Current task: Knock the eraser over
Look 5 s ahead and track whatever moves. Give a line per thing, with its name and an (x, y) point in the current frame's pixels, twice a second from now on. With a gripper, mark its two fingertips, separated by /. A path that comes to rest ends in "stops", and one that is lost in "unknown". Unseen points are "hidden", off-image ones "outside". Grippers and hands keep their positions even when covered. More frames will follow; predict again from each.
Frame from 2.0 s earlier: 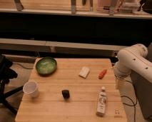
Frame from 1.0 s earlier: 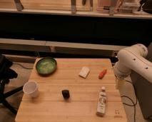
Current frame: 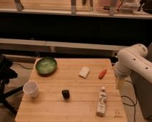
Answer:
robot's right gripper: (118, 88)/(113, 71) (113, 89)/(107, 72) (112, 91)/(105, 73) (108, 93)/(100, 76) (105, 95)/(96, 78) (103, 98)/(93, 81) (102, 99)/(91, 82) (100, 101)/(88, 84) (98, 102)/(86, 86) (95, 104)/(83, 88) (93, 104)/(80, 89)

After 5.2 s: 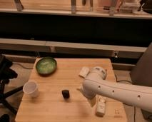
robot's right gripper: (92, 105)/(79, 90) (90, 105)/(76, 91) (87, 105)/(73, 92) (84, 104)/(70, 92) (82, 103)/(67, 92) (80, 103)/(65, 92) (79, 102)/(64, 91) (78, 101)/(63, 91) (77, 101)/(62, 90) (75, 99)/(60, 89) (74, 98)/(59, 88)

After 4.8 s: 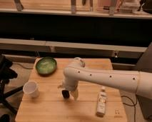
robot's right gripper: (75, 99)/(60, 88) (74, 98)/(59, 88) (74, 97)/(59, 87) (74, 97)/(59, 87) (74, 97)/(59, 87) (72, 96)/(60, 88) (71, 96)/(61, 89) (68, 93)/(66, 91) (70, 91)/(69, 90) stops

